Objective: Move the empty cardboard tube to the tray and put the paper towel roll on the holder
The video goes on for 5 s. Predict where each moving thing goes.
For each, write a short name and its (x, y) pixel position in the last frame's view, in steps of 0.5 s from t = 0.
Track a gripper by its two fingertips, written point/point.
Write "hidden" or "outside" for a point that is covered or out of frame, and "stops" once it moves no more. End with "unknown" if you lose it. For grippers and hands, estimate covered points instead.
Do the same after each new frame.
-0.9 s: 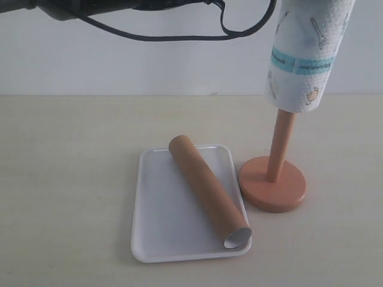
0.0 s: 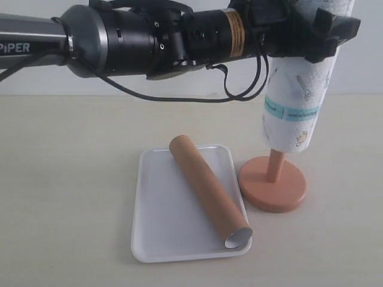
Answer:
patterned paper towel roll: (304, 60) (288, 88) (282, 112) (282, 123) (284, 130) stops
wooden paper towel holder: (281, 133) (281, 136) (280, 139) (280, 141) stops
robot's left gripper: (314, 12)/(358, 25) (287, 46)/(325, 57) (286, 72)/(322, 87) (287, 81)/(321, 98) (289, 74)/(335, 92) outside outside outside outside stops

